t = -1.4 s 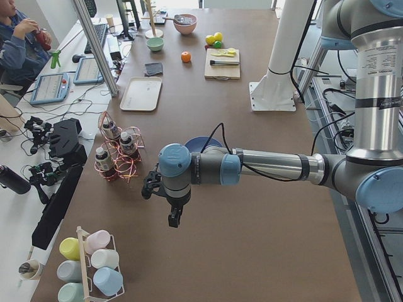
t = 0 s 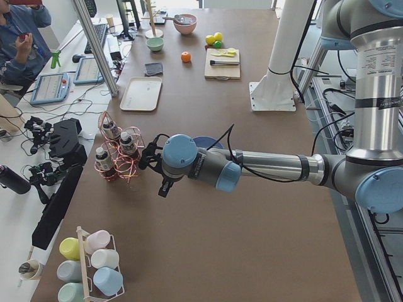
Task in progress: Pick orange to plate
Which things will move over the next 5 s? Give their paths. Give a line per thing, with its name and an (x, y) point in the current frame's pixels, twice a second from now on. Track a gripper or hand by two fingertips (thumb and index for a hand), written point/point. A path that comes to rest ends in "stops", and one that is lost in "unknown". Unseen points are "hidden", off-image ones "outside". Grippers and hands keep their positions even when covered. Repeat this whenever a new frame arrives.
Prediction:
blue plate: (203, 150) (203, 150) (203, 150) (203, 147) (201, 140) (200, 134) (191, 116) (185, 100) (188, 96) stops
red bottle: (26, 2) hidden hidden hidden hidden (42, 19) (41, 27) (39, 35) (38, 35) (38, 34) (40, 29)
hand on the left: (18, 38)/(27, 35) (17, 37)/(25, 34) (15, 37)/(24, 33) (17, 36)/(25, 33) (21, 34)/(30, 33) (25, 33)/(35, 33) (30, 30)/(38, 30) (33, 28)/(40, 27) (33, 26)/(39, 26) (36, 26)/(42, 26) (40, 29)/(46, 29)
hand on the right: (31, 6)/(36, 2) outside outside outside outside (35, 18)/(38, 14) (34, 24)/(38, 21) (32, 29)/(37, 27) (30, 28)/(35, 26) (30, 26)/(35, 24) (33, 23)/(39, 21)
robot's left gripper: (165, 190)/(175, 168) (179, 193)/(185, 173) (189, 191)/(193, 173) (198, 183)/(200, 167) (199, 178)/(201, 167) (200, 163)/(200, 162) (186, 129)/(186, 128) (187, 110)/(187, 109) (189, 105)/(189, 104) (185, 110)/(186, 100) (169, 134)/(172, 119)
robot's right gripper: (197, 1)/outside (196, 8)/(196, 4) (195, 24)/(196, 19) (194, 29)/(195, 24) (195, 29)/(195, 24) (194, 29)/(195, 24) (194, 29)/(195, 24) (194, 30)/(195, 25) (193, 31)/(194, 25) (192, 31)/(193, 26) (188, 34)/(189, 29)

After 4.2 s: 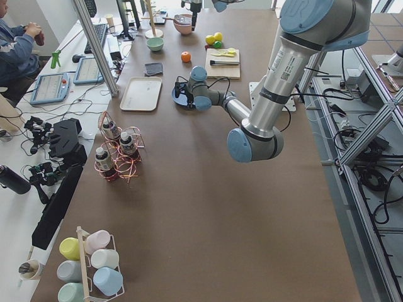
orange: (186, 57) (186, 57) (186, 57) (186, 57) (186, 57) (186, 57) (186, 57) (186, 57) (186, 59) (186, 66) (190, 79)
red bottle: (38, 35) (38, 33) (43, 26) (52, 14) (60, 4) hidden hidden hidden hidden hidden hidden
hand on the left: (33, 26)/(39, 26) (37, 27)/(43, 26) (42, 32)/(47, 32) (46, 40)/(50, 41) (50, 47)/(53, 49) (50, 50)/(53, 52) (50, 52)/(53, 55) stops
hand on the right: (30, 27)/(35, 25) (30, 26)/(36, 24) (36, 20)/(42, 18) (46, 11)/(51, 9) (58, 3)/(62, 1) (78, 5)/(81, 3) (97, 7)/(101, 6) (116, 8)/(119, 8) (115, 8)/(118, 8) outside outside
robot's left gripper: (188, 106)/(188, 104) (181, 115)/(182, 102) (163, 147)/(168, 131) (154, 192)/(165, 173) (168, 206)/(177, 185) (171, 207)/(180, 185) (173, 208)/(182, 186) stops
robot's right gripper: (193, 31)/(194, 26) (190, 32)/(191, 27) (188, 36)/(189, 30) (185, 41)/(185, 36) (181, 50)/(182, 43) (182, 56)/(183, 49) (184, 59)/(185, 52) (185, 61)/(186, 54) (184, 62)/(186, 56) (182, 69)/(185, 63) (186, 87)/(191, 80)

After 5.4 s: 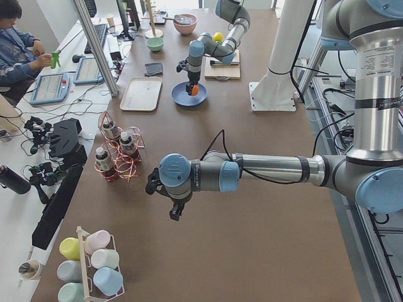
hand on the left: (49, 55)/(53, 57) (47, 55)/(51, 57) (45, 55)/(49, 57) (43, 55)/(47, 57) (41, 43)/(45, 45) (39, 30)/(43, 32) (37, 18)/(42, 19) (33, 15)/(38, 15) (29, 12)/(34, 13) (25, 11)/(30, 11) (22, 9)/(26, 9)
hand on the right: (40, 48)/(41, 54) (44, 49)/(45, 54) (47, 51)/(48, 55) (50, 52)/(52, 55) (51, 51)/(53, 54) (52, 51)/(54, 54) (53, 51)/(55, 54) outside outside outside outside
robot's left gripper: (179, 213)/(188, 191) (181, 215)/(190, 193) (184, 220)/(192, 198) (189, 230)/(197, 207) (188, 238)/(194, 214) (180, 229)/(187, 206) (177, 224)/(184, 201) (176, 222)/(184, 199) (178, 223)/(185, 200) (180, 226)/(187, 202) (183, 227)/(189, 204)
robot's right gripper: (189, 94)/(194, 87) (189, 96)/(194, 89) (185, 94)/(191, 86) (177, 83)/(183, 76) (174, 56)/(178, 49) (183, 27)/(183, 20) (198, 7)/(196, 0) (208, 1)/outside stops

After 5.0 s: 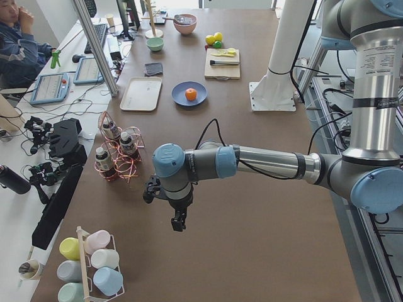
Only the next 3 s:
hand on the left: (22, 9)/(26, 9) (22, 13)/(26, 12) (22, 14)/(27, 14) (23, 12)/(29, 11) (25, 11)/(31, 10) (32, 15)/(37, 15) (45, 23)/(48, 24)

